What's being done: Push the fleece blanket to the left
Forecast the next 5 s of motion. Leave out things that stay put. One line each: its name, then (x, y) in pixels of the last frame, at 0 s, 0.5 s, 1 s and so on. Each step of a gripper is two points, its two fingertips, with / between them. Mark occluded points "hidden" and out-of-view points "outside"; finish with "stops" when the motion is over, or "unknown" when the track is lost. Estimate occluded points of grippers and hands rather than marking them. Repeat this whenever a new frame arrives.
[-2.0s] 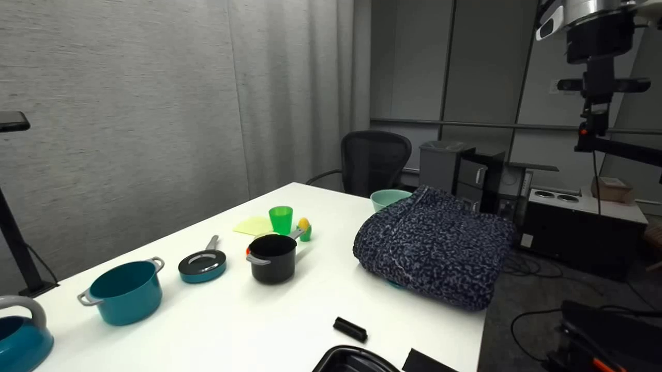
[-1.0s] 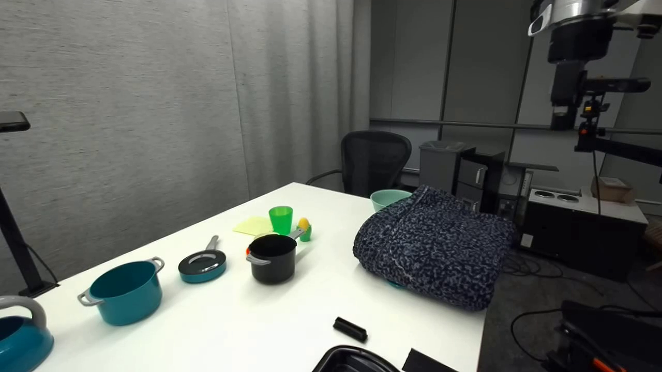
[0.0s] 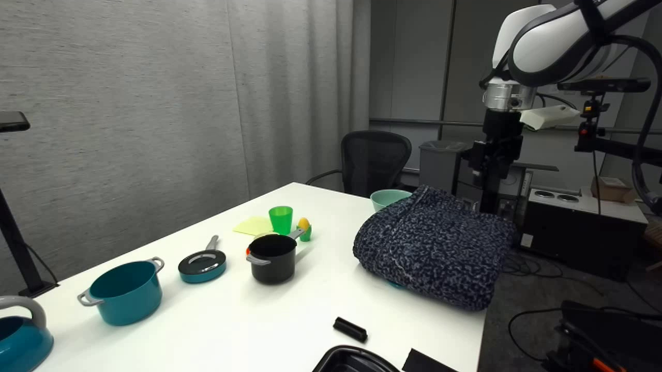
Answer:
gripper: (501, 177)/(479, 184) (506, 180)/(483, 189) (488, 203)/(463, 211) (471, 221)/(450, 228) (451, 224)/(445, 226) (449, 223)/(448, 223) (458, 206)/(458, 206) (463, 194)/(454, 197) (489, 184)/(466, 194) (490, 191)/(476, 199) (469, 204)/(468, 205)

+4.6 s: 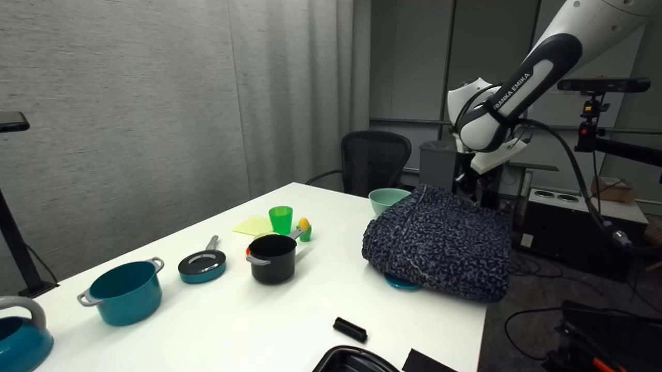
dark blue patterned fleece blanket: (440, 244) (439, 243) (438, 243) (438, 244) (438, 245) (438, 245) (437, 246) (430, 254) (416, 270) (415, 277) (414, 281)
gripper: (486, 194)/(475, 200) (464, 206)/(464, 206) (437, 208)/(437, 208) (447, 206)/(447, 206) (450, 199)/(450, 199) (456, 202)/(456, 202) (457, 211)/(457, 211) (446, 230)/(445, 230) (409, 242)/(409, 242) (402, 242)/(402, 242) (427, 216)/(427, 216)

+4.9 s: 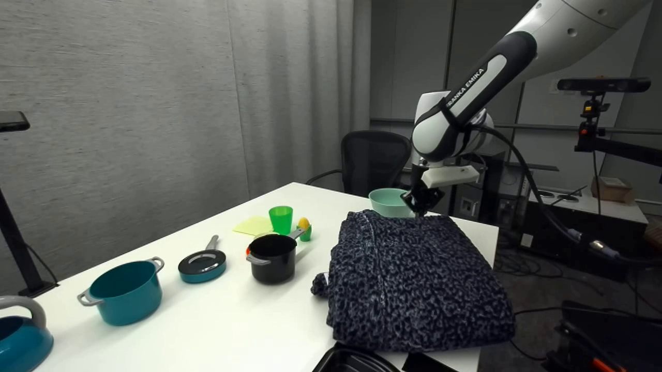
dark blue patterned fleece blanket: (414, 281) (414, 281) (414, 281) (399, 283) (384, 285) (370, 287) (365, 286) (360, 286) (357, 285) stops
small black block: hidden hidden hidden hidden hidden (315, 350) (306, 348) (297, 346) (292, 345) stops
gripper: (420, 222)/(419, 222) (450, 217)/(450, 217) (480, 242)/(480, 242) (490, 271)/(490, 271) (474, 275)/(474, 275) (437, 283)/(437, 283) (407, 278)/(407, 278) (438, 252)/(438, 252) (449, 238)/(449, 238) (448, 239)/(448, 239) (426, 252)/(426, 252)

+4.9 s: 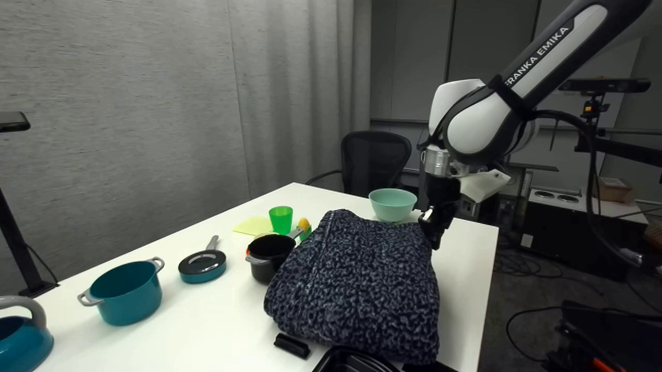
dark blue patterned fleece blanket: (357, 285) (348, 287) (341, 288) (341, 288) (344, 289) (341, 288) (326, 286) (296, 287) (274, 291) (252, 296) (237, 298)
small black block: (292, 345) (288, 347) (284, 348) (284, 348) (284, 348) (282, 347) (272, 346) (241, 355) hidden hidden hidden
gripper: (435, 247)/(435, 247) (402, 264)/(401, 264) (384, 263)/(383, 263) (383, 263)/(383, 263) (394, 270)/(394, 270) (411, 286)/(411, 286) (388, 285)/(388, 285) (358, 292)/(358, 292) (329, 307)/(329, 308) (304, 325)/(304, 325) (299, 327)/(298, 327)

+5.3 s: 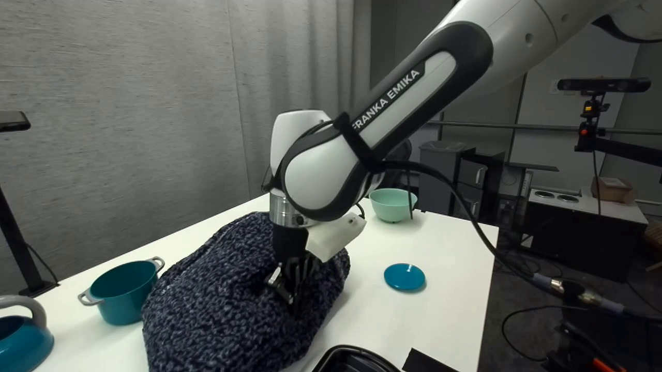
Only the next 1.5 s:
gripper: (293, 310)/(293, 311) (275, 263)/(275, 264) (271, 239)/(271, 239) (282, 214)/(282, 214)

